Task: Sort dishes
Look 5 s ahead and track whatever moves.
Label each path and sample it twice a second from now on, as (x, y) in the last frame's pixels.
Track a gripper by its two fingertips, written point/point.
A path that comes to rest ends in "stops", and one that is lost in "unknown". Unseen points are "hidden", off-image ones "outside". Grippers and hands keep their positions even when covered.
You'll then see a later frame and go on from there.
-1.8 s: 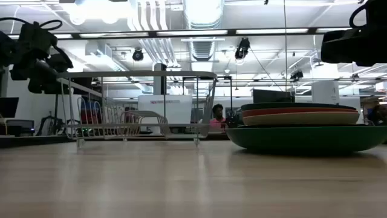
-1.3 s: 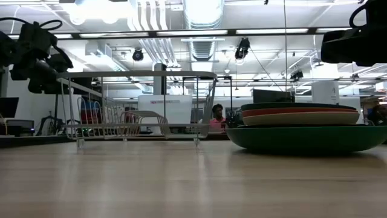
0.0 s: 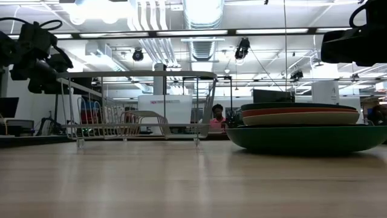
robot's left gripper: (72, 93)/(87, 93) (72, 93)/(87, 93) (72, 93)/(87, 93) (72, 93)/(87, 93) (72, 95)/(87, 94) (70, 78)/(84, 77) outside outside outside outside outside
robot's right gripper: (324, 48)/(324, 48) (324, 48)/(324, 48) (324, 47)/(324, 47) (324, 48)/(324, 48) (324, 47)/(324, 47) (322, 43)/(322, 43) (301, 59)/(301, 59) (303, 20)/(303, 20) (305, 12)/(305, 12) (306, 7)/(306, 7) (306, 8)/(306, 8)

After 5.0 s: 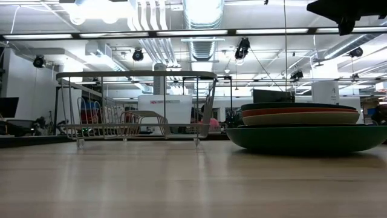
robot's left gripper: outside outside (255, 15)/outside (257, 45)/(269, 36) (255, 73)/(268, 70) (252, 87)/(265, 86) (249, 88)/(262, 88) (244, 94)/(258, 95) (242, 98)/(256, 99) (240, 107)/(253, 109) (241, 107)/(255, 109)
robot's right gripper: (306, 8)/(306, 8) (307, 12)/(307, 12) (313, 20)/(313, 20) (315, 27)/(315, 27) stops

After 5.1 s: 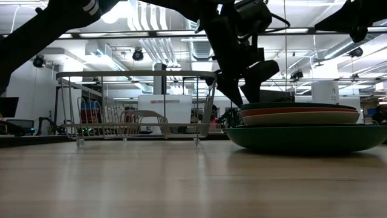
dark teal plate: (299, 110) (299, 110) (299, 110) (299, 110) (299, 110) (299, 110) (299, 110) (299, 110) (299, 110) (296, 110) (287, 110)
red plate: (299, 114) (299, 114) (299, 114) (299, 114) (299, 114) (299, 114) (299, 114) (299, 114) (299, 114) (297, 114) (288, 114)
cream plate: (301, 119) (301, 119) (301, 119) (301, 119) (301, 119) (301, 119) (301, 119) (301, 119) (301, 119) (298, 119) (290, 120)
robot's left gripper: (243, 106)/(257, 107) (244, 105)/(259, 105) (243, 105)/(258, 105) (241, 104)/(257, 105) (242, 106)/(261, 106) (239, 107)/(258, 109) (239, 110)/(257, 112) (242, 112)/(257, 113) (242, 112)/(257, 113) (244, 112)/(256, 113) (251, 109)/(252, 109)

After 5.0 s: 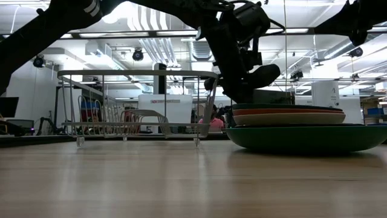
dark teal plate: (287, 110) (292, 107) (299, 100) (307, 90) (298, 67) (256, 33) (200, 24) (180, 33) (161, 41) (154, 46) (165, 49)
red plate: (288, 114) (298, 114) (302, 114) stops
cream plate: (290, 120) (299, 119) (303, 119) stops
robot's left gripper: (251, 109)/(252, 109) (259, 97)/(260, 97) (266, 82)/(267, 82) (268, 70)/(268, 70) (266, 51)/(266, 51) (228, 17)/(228, 17) outside (164, 4)/(164, 4) (160, 18)/(160, 18) (155, 28)/(155, 28) (164, 38)/(164, 38)

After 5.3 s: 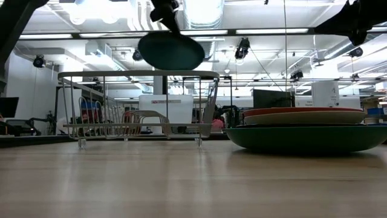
dark teal plate: (171, 51) (180, 47) (169, 64) (167, 69) (169, 71) (167, 83) (165, 86) (166, 86) (165, 87) stops
robot's left gripper: (179, 35)/(179, 35) (190, 29)/(190, 29) (181, 44)/(181, 44) (180, 50)/(180, 50) (175, 41)/(175, 41) (173, 53)/(173, 53) (172, 57)/(172, 57) (171, 60)/(171, 60) (171, 59)/(171, 59) (170, 61)/(170, 61) (170, 62)/(169, 64)
robot's right gripper: (314, 32)/(314, 32) (314, 33)/(314, 33) (313, 35)/(313, 35) (313, 35)/(313, 35) (313, 35)/(313, 35) (310, 38)/(310, 38) (309, 41)/(309, 41) stops

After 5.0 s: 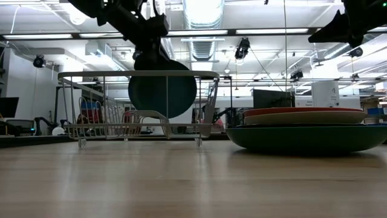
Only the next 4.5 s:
dark teal plate: (163, 89) (162, 89) (161, 89) (158, 89) (154, 90) (150, 90) (147, 88) (150, 88) (152, 88) (158, 87)
robot's left gripper: (170, 62)/(169, 64) (170, 61)/(169, 68) (167, 59)/(166, 67) (162, 62)/(161, 70) (152, 67)/(151, 75) (140, 68)/(140, 77) (135, 65)/(136, 72) (139, 65)/(139, 65) (143, 62)/(143, 63) (154, 57)/(154, 59)

